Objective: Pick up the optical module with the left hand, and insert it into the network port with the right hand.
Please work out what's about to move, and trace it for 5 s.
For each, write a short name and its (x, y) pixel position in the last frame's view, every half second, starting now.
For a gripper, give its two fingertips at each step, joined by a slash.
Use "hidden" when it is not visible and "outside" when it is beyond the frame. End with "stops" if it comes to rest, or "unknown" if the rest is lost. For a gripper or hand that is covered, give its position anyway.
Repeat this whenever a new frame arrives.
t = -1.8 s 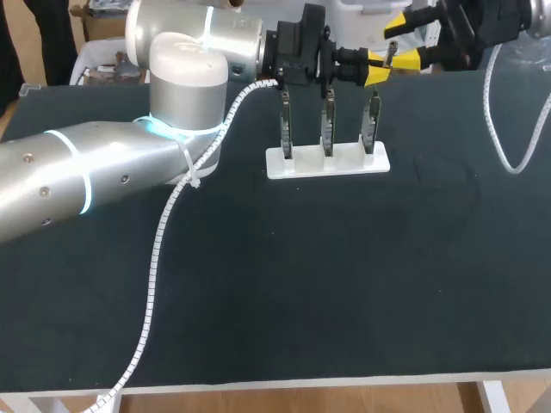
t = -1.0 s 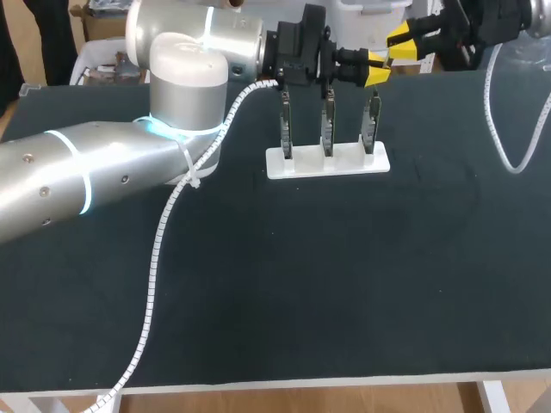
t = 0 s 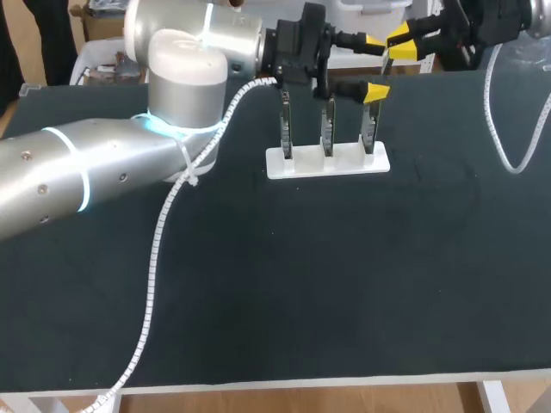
small metal optical module: (388, 59) (388, 59) (388, 59) (388, 59) (389, 62) (392, 71) (389, 75) (387, 73) (386, 72) (383, 76) (384, 78)
robot's left gripper: (384, 51)/(386, 89) (374, 46)/(376, 82) (358, 48)/(361, 81) stops
robot's right gripper: (388, 50)/(386, 43) (388, 50)/(386, 43) (388, 50)/(386, 43) (388, 50)/(386, 43) (388, 52)/(386, 46) (391, 59)/(388, 53) (387, 63)/(384, 57) (386, 66)/(383, 60) (387, 61)/(384, 55) (383, 68)/(379, 62) (382, 70)/(378, 64)

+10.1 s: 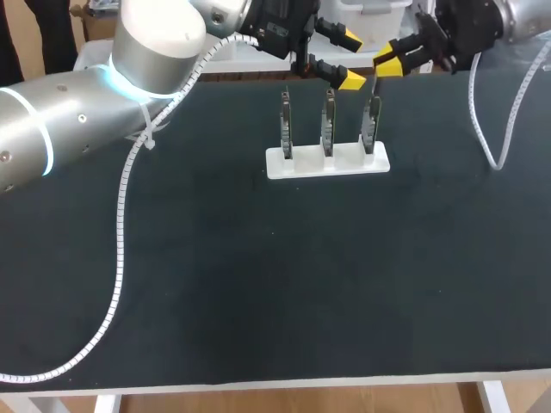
small metal optical module: (377, 78) (380, 78) (379, 80) (378, 85) (376, 89) stops
robot's right gripper: (375, 69)/(373, 64) (378, 68)/(375, 63) (377, 71)/(374, 66) (375, 76)/(373, 70) (375, 81)/(372, 76) (376, 84)/(370, 72) (382, 94)/(365, 62) (384, 88)/(368, 55) (387, 79)/(370, 44) (385, 72)/(375, 52) (380, 62)/(380, 61)

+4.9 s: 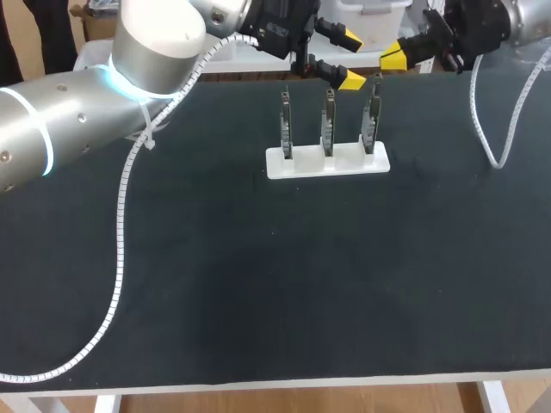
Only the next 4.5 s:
small metal optical module: (375, 91) (375, 91) (375, 93) (375, 94) (375, 97) (375, 99) (374, 101) (374, 106) stops
robot's right gripper: (380, 62)/(379, 61) (379, 66)/(379, 65) (379, 73)/(379, 73) (378, 68)/(378, 68) (378, 75)/(377, 75) (378, 71)/(378, 70) (376, 77)/(376, 77) (375, 82)/(375, 82) (375, 84)/(375, 84) (375, 87)/(375, 87)

